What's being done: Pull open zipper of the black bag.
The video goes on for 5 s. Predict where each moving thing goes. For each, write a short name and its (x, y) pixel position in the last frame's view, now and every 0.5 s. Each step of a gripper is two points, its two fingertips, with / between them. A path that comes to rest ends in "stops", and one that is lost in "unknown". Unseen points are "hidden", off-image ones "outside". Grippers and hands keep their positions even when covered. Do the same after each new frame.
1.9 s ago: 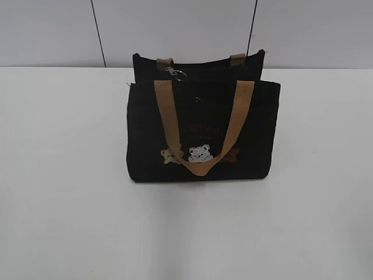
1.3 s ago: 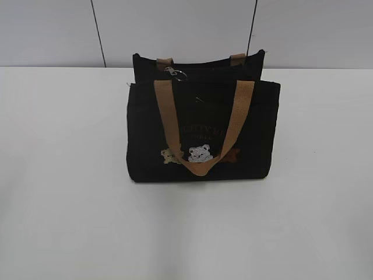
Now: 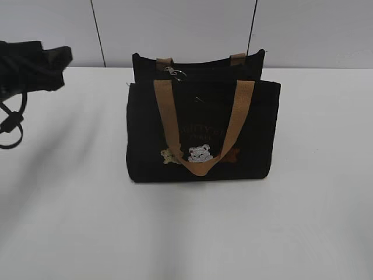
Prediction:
robot's left gripper: (39, 43)/(64, 48) (77, 63)/(98, 74) (83, 63)/(103, 72) (108, 73)/(120, 84) (111, 72)/(123, 82) (127, 69)/(136, 79) (137, 77)/(143, 87) (136, 73)/(141, 79) (139, 75)/(144, 81) (140, 76)/(144, 82) (141, 80)/(142, 81)

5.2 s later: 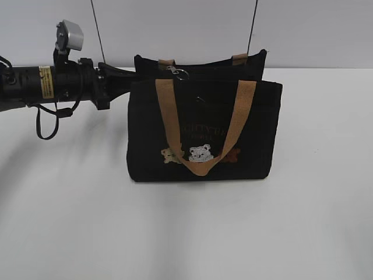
silver zipper pull with ring: (178, 72) (180, 72) (180, 72) (180, 72) (180, 72) (180, 72) (180, 72) (180, 72) (180, 72) (180, 67) (191, 64)
robot's right gripper: outside outside outside (305, 104)/(329, 78) (229, 66)/(250, 44) (187, 79)/(205, 56) (178, 85)/(196, 63) (182, 80)/(191, 69) (187, 75)/(187, 75) (187, 71)/(187, 71) (203, 64)/(203, 64)

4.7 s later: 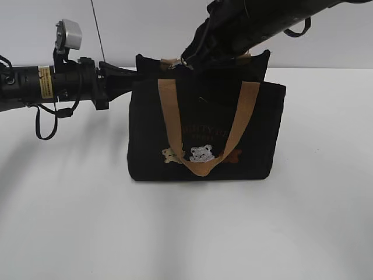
silver zipper pull with ring: (181, 64) (199, 64) (222, 62) (248, 59) (270, 59) (264, 74) (255, 73) stops
robot's left gripper: (143, 79)/(143, 80) (143, 79)/(143, 79) (143, 79)/(144, 80) (144, 80)/(144, 81) (144, 81)/(144, 81) (144, 80)/(145, 81) (137, 52)/(144, 63) (90, 28)/(102, 39) (3, 44)/(25, 45) (30, 91)/(54, 89) (30, 112)/(54, 112)
robot's right gripper: (190, 62)/(190, 62) (214, 58)/(214, 58) (240, 54)/(240, 54) (278, 51)/(278, 51) (274, 45)/(274, 45) (257, 51)/(277, 41) (256, 44)/(287, 28) (272, 19)/(305, 2) (295, 22)/(329, 2) (313, 41)/(347, 20) (364, 60)/outside

